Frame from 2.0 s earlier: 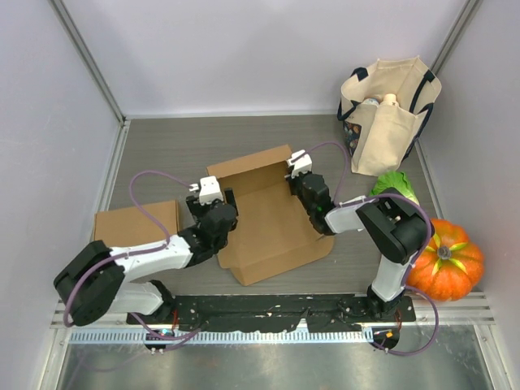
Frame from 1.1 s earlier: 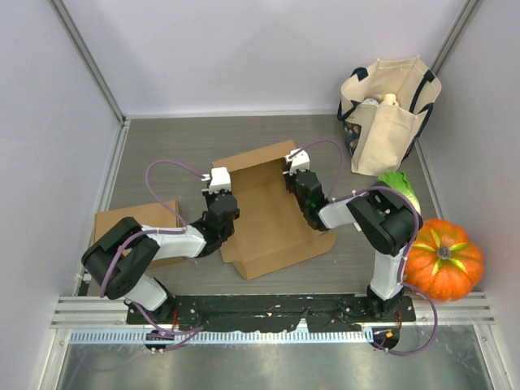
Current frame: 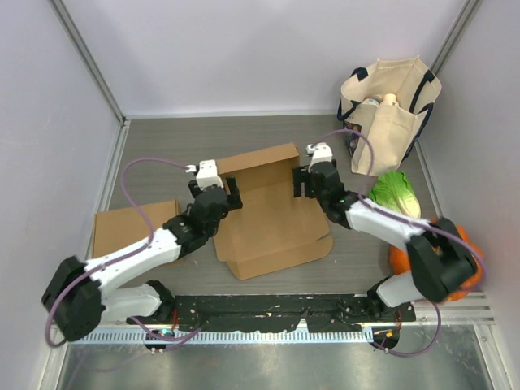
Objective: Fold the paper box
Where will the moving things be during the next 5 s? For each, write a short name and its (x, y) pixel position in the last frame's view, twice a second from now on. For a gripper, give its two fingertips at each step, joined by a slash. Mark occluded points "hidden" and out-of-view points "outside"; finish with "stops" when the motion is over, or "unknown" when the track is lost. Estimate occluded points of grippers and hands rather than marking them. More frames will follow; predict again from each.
brown cardboard box: (270, 211) (266, 210) (263, 208) (254, 198) (211, 190) (260, 195) (260, 184) (258, 182) stops
small white packet: (362, 213) (362, 213) (362, 213) (362, 213) (362, 213) (362, 212) (359, 211) (347, 214) (341, 216) (339, 211) (331, 211)
robot's left gripper: (214, 190)/(237, 188) (267, 234)/(283, 250) (283, 246)/(297, 271) (285, 229)/(285, 229) (249, 152)/(249, 152) (240, 139)/(240, 139) (229, 130)/(229, 130) (228, 132)/(228, 132) (227, 136)/(227, 136) stops
robot's right gripper: (297, 182)/(321, 178) (322, 240)/(337, 247) (321, 239)/(321, 239) (317, 206)/(333, 214) (349, 176)/(376, 188) (347, 202)/(372, 213) (346, 205)/(363, 214) (346, 219)/(346, 219) (350, 210)/(370, 228) (344, 216)/(357, 226) (348, 214)/(348, 214)

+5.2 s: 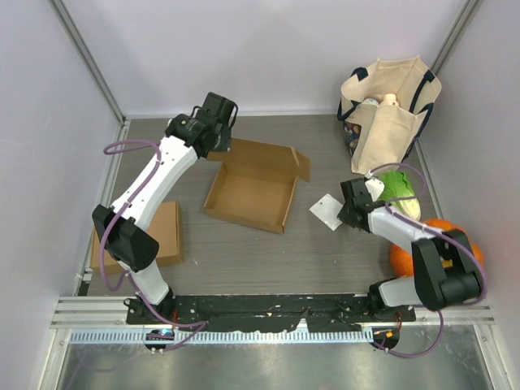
brown cardboard box: (255, 184) (254, 184) (254, 184) (253, 185) (250, 187) (248, 179) (248, 165) (246, 160) (245, 158) (251, 168) (258, 178)
small white packet: (328, 211) (323, 198) (269, 181) (250, 191) (243, 193) (243, 192) (243, 192) (238, 191) (237, 190) (244, 194) (252, 198)
robot's left gripper: (228, 137)/(228, 137) (227, 138)/(227, 138) (227, 140)/(227, 140) (226, 141)/(226, 141) (227, 143)/(228, 134) (179, 162)/(200, 139) (175, 158)/(193, 150) (190, 133)/(204, 132) (202, 132)/(205, 132) (215, 138)/(215, 138) (221, 153)/(221, 153)
robot's right gripper: (346, 217)/(346, 218) (335, 197)/(335, 197) (280, 178)/(284, 179) (300, 176)/(323, 173) (293, 177)/(312, 168) (292, 158)/(299, 155) (294, 145)/(295, 145) (292, 144)/(292, 144) (292, 143)/(292, 143) (296, 139)/(296, 139) (301, 149)/(302, 149)

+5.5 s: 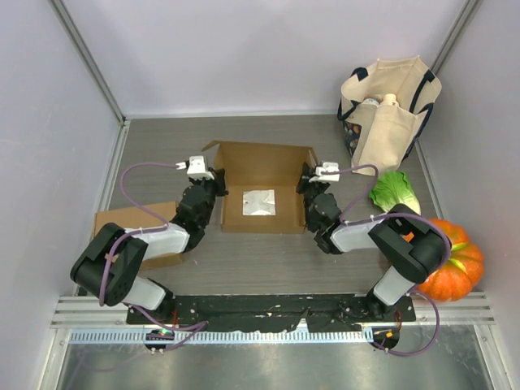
brown cardboard box: (263, 187) (262, 199) (258, 211) (256, 214) (256, 218) (257, 219) (256, 225) (256, 227) (257, 227) (259, 222) (261, 216)
small white packet: (258, 202) (259, 203) (256, 212) (255, 213) (255, 214) hidden hidden hidden hidden hidden hidden
robot's left gripper: (223, 169)/(223, 169) (223, 186)/(223, 186) (222, 188)/(222, 188) (220, 190)/(221, 190) (205, 201)/(219, 199) (210, 216)/(218, 219) (242, 215)/(247, 214) (240, 223)/(247, 222) (200, 204)/(218, 195) (212, 221)/(228, 211) (224, 223)/(233, 215)
robot's right gripper: (305, 164)/(306, 164) (301, 195)/(309, 194) (299, 216)/(322, 215) (255, 140)/(286, 140) (216, 179)/(237, 185) (220, 194)/(237, 200) (258, 230)/(271, 232) (292, 225)/(307, 226) (297, 231)/(300, 232) (306, 227)/(308, 228) (307, 224)/(311, 226)

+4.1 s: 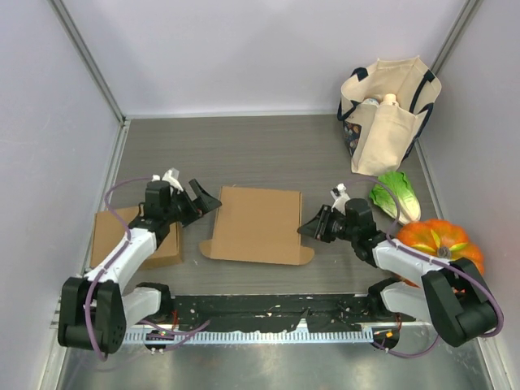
brown cardboard box: (258, 227) (259, 221) (261, 215) (263, 211) (265, 216) (264, 218) (267, 220) (279, 215) (290, 207) stops
robot's left gripper: (203, 214)/(220, 202) (216, 227)/(232, 217) (226, 221)/(234, 212) (222, 212)/(227, 199) (221, 223)/(225, 207) (221, 225)/(224, 209) (205, 220)/(216, 207) (193, 221)/(210, 206) (199, 206)/(214, 203) (218, 172)/(231, 173) (240, 172)/(249, 177)
robot's right gripper: (300, 230)/(302, 230) (307, 227)/(308, 227) (309, 220)/(318, 224) (258, 236)/(275, 213) (253, 249)/(261, 221) (254, 236)/(259, 217) (256, 245)/(261, 223) (275, 232)/(284, 208) (273, 217)/(282, 199) (274, 211)/(282, 193) (274, 209)/(282, 191)

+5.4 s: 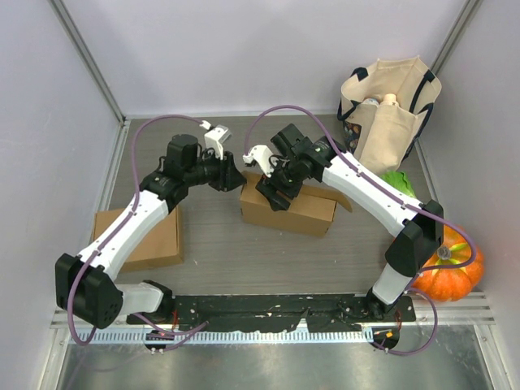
robot's left gripper: (242, 178)/(247, 180) (246, 179)/(247, 180) (246, 182)/(246, 182) (243, 188)/(243, 188) (243, 187)/(243, 187) (244, 183)/(244, 183) (244, 183)/(244, 183) (244, 183)/(244, 183) (243, 185)/(243, 185) stops
robot's right gripper: (274, 209)/(282, 191) (275, 209)/(283, 191) (275, 209)/(283, 191) (274, 208)/(283, 191) (273, 206)/(283, 189) (268, 193)/(287, 173) (318, 187)/(342, 181) (339, 204)/(354, 202) (342, 196)/(347, 195) (339, 192)/(340, 192) (331, 202)/(332, 202)

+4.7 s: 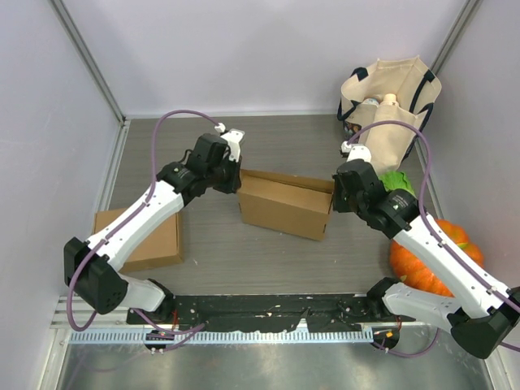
brown cardboard box: (285, 205) (284, 206) (284, 207) (284, 207) (283, 209) (283, 209) (282, 210) (278, 211) (273, 213) stops
robot's left gripper: (241, 185)/(241, 185) (239, 187)/(239, 187) (239, 187)/(239, 187) (239, 188)/(239, 188) (239, 189)/(239, 189) (239, 190)/(239, 190) (238, 191)/(238, 191) (236, 191)/(236, 191) (216, 199)/(233, 203) (222, 177)/(233, 175) (226, 194)/(229, 193)
robot's right gripper: (334, 197)/(335, 197) (329, 203)/(330, 203) (329, 203)/(330, 203) (330, 202)/(330, 202) (328, 205)/(329, 205) (319, 199)/(347, 206) (318, 180)/(340, 197) (319, 194)/(329, 203) (314, 194)/(324, 200) stops

